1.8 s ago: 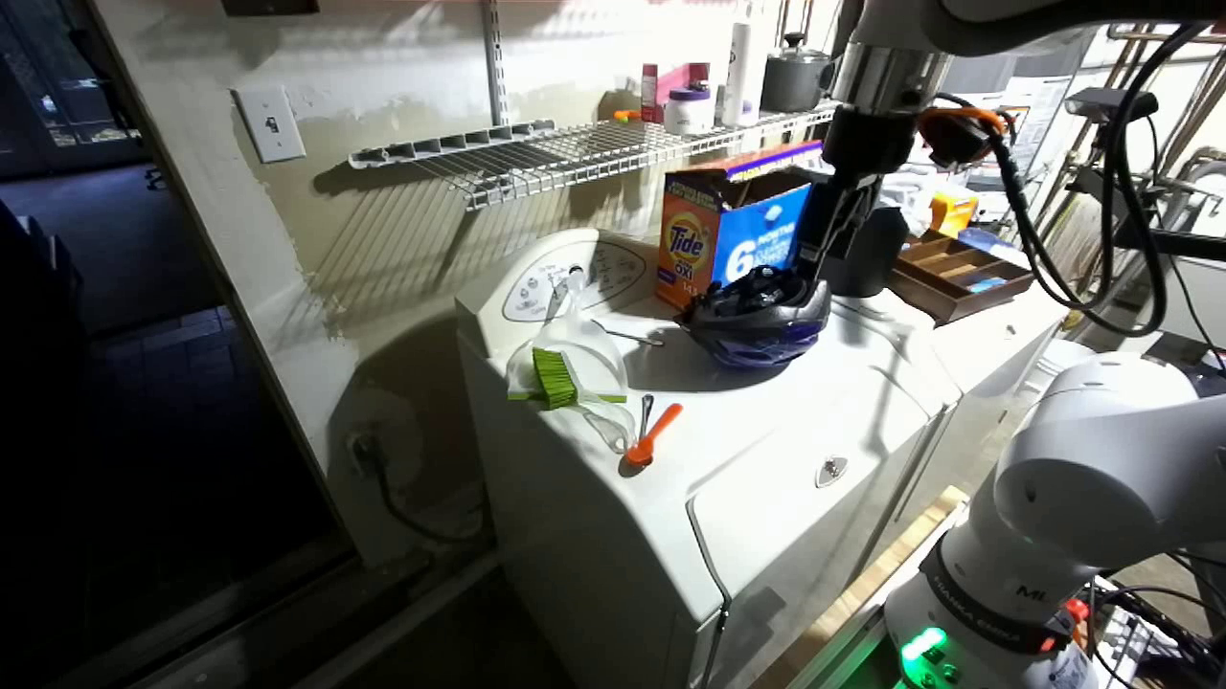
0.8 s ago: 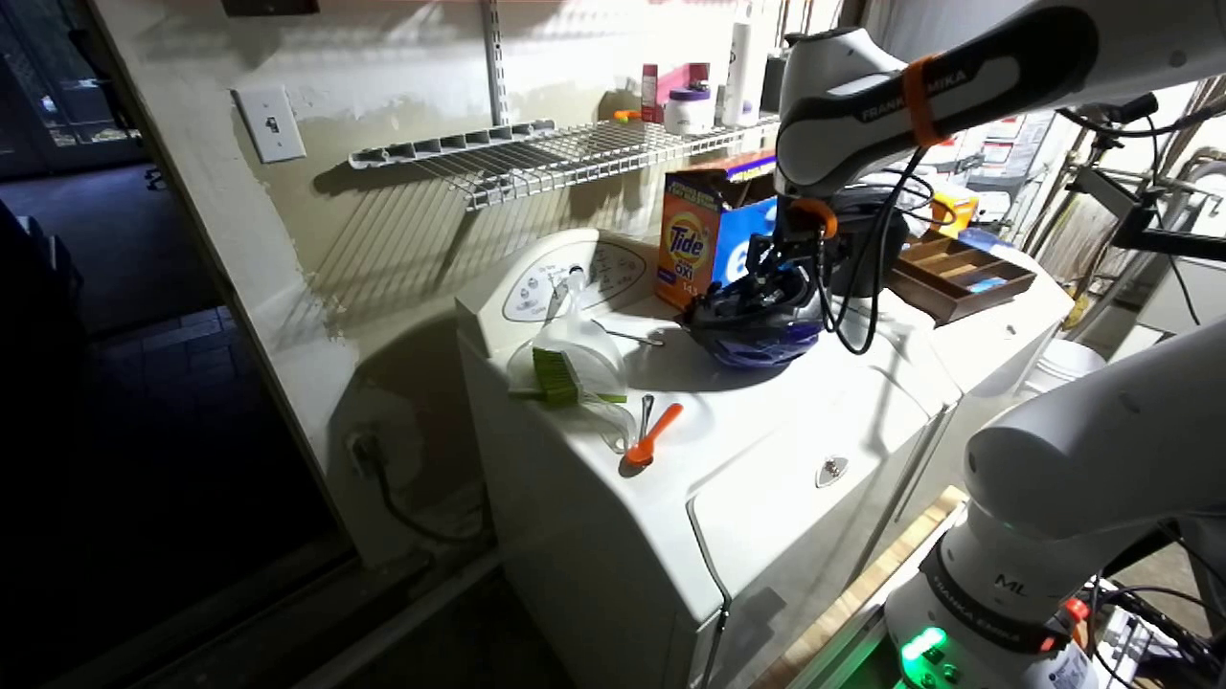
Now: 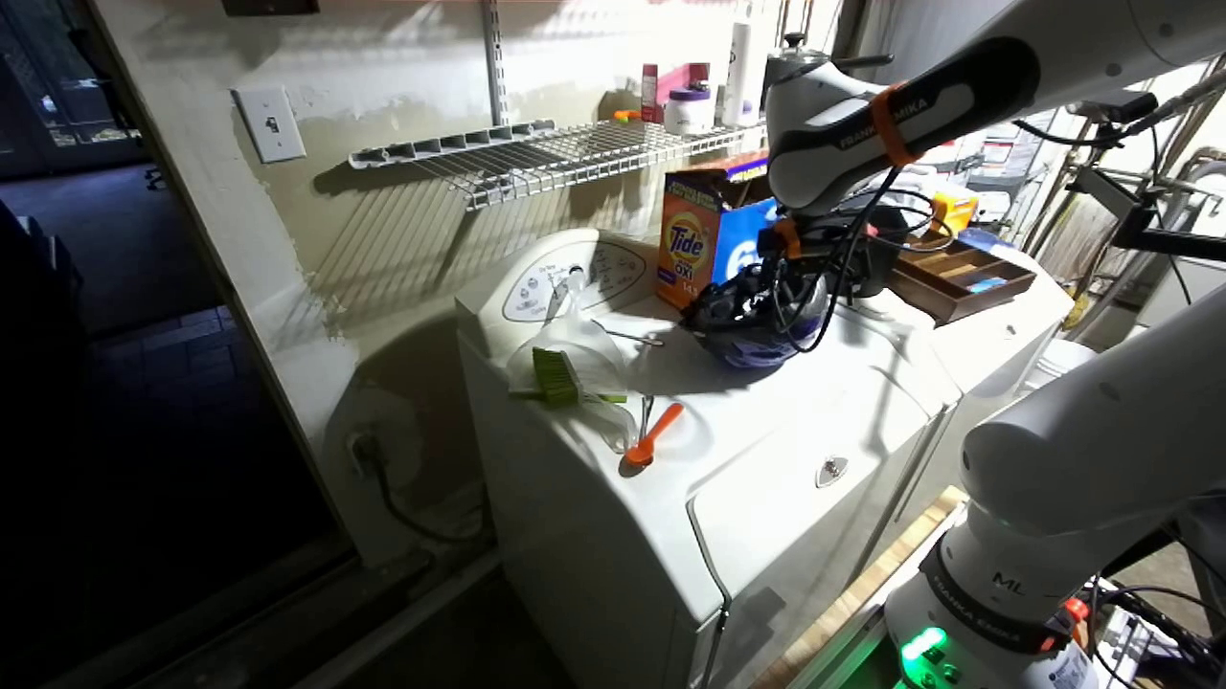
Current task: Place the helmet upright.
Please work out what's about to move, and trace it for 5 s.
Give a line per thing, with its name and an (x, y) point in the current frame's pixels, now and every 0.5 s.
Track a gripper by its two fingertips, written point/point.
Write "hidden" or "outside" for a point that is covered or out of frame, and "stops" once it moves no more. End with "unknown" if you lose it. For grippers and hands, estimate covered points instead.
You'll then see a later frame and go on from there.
gripper: (848, 301)/(791, 304) (832, 288)/(778, 284) (828, 305)/(775, 302) (823, 309)/(791, 311) (830, 293)/(814, 300) (828, 263)/(814, 273) (792, 237)/(781, 250) (778, 232)/(771, 245) (765, 248)/(759, 261) (749, 260)/(744, 273) (732, 271)/(728, 282)

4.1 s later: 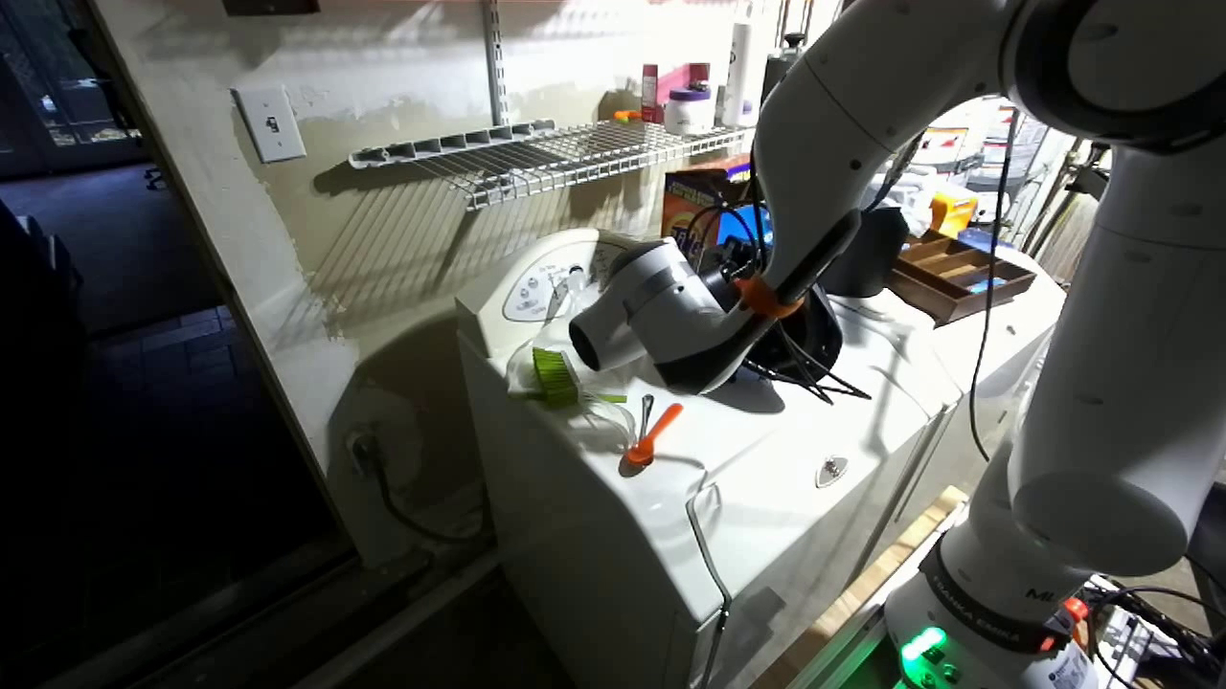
blue bicycle helmet: (772, 314) (760, 319) (747, 325) (736, 329) (728, 328) (720, 328) (713, 330) (708, 333) (702, 334) (693, 335) (691, 335)
gripper: (762, 250)/(756, 263) (745, 262)/(740, 274) (727, 274)/(724, 285) (711, 284)/(709, 294) (698, 288)/(696, 298) (689, 291)/(689, 299) (681, 293)/(681, 303) (686, 292)/(686, 317) (688, 286)/(682, 319) (685, 285)/(666, 322) (675, 292)/(646, 330)

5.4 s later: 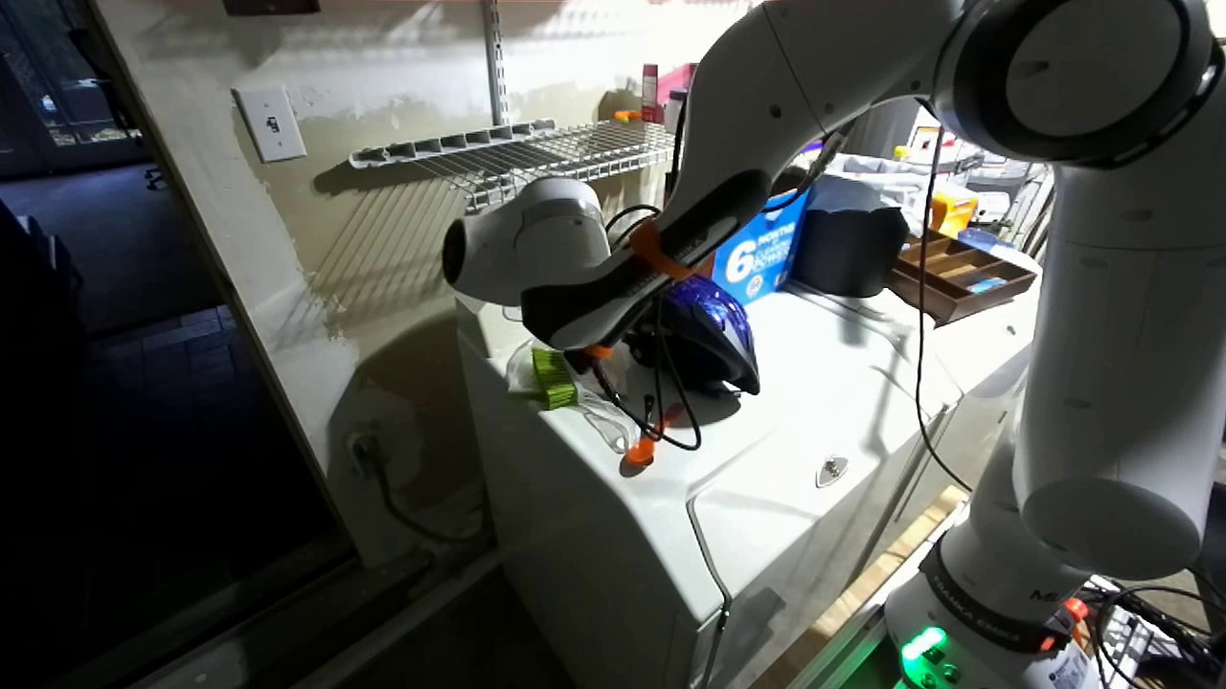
blue bicycle helmet: (690, 335) (690, 335) (690, 335) (690, 335) (690, 335) (687, 351) (684, 368) (682, 383) stops
gripper: (668, 290)/(633, 328) (655, 297)/(613, 332) (672, 267)/(627, 300) (717, 241)/(673, 270) (724, 255)/(678, 267) (732, 275)/(691, 281) (720, 293)/(683, 294) (719, 302)/(682, 305) (718, 295)/(683, 301) (751, 274)/(723, 296) (792, 279)/(767, 305)

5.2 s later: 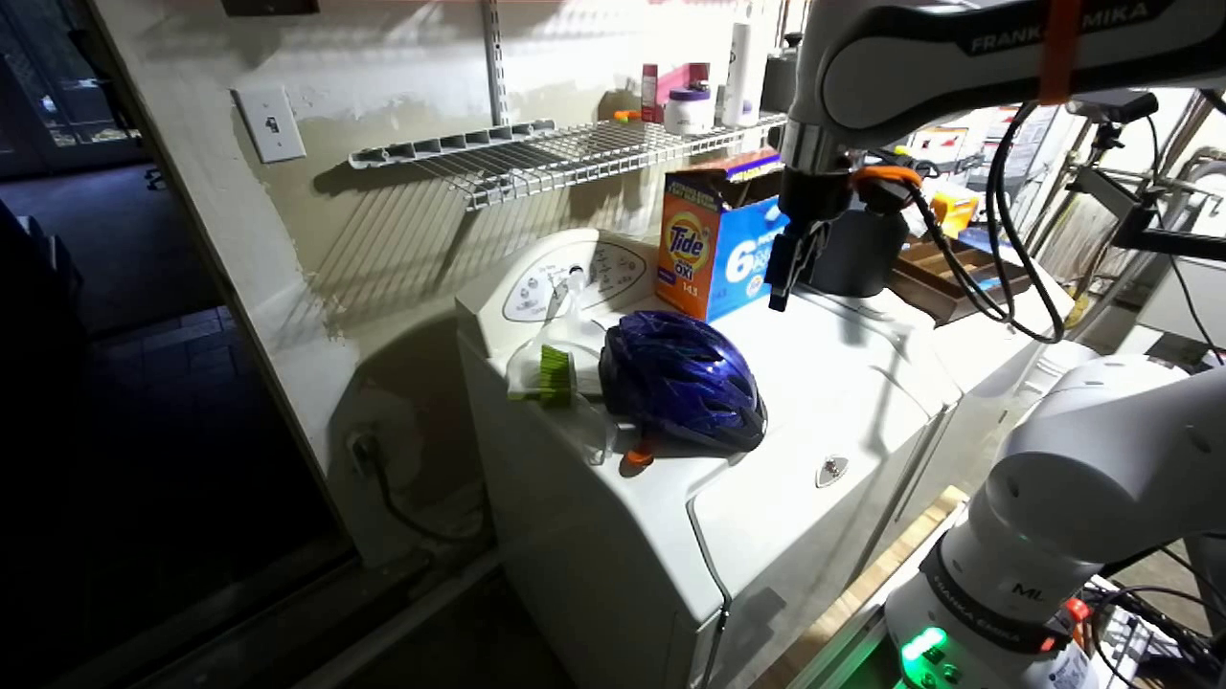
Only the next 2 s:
gripper: (803, 281)/(778, 307) (812, 273)/(788, 300) (808, 251)/(781, 278) (795, 240)/(767, 267) (788, 232)/(759, 260)

